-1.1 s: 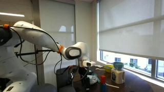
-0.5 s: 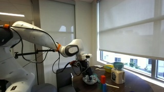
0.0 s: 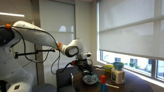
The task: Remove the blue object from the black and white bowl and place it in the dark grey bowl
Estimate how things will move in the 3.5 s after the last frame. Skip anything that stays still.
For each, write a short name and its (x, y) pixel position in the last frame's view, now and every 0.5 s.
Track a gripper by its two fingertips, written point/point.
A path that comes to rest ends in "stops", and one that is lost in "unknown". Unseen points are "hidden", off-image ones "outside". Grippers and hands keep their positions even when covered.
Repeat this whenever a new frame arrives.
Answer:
small light blue object: (89, 78) (89, 78) (89, 78) (89, 78) (89, 72) (88, 66) (87, 68) (86, 69)
gripper: (91, 75)/(84, 74) (92, 76)/(84, 75) (94, 77)/(86, 76) (93, 79)/(87, 78) (92, 77)/(88, 76) (91, 62)/(87, 63) (89, 62)/(85, 62) (88, 68)/(84, 68)

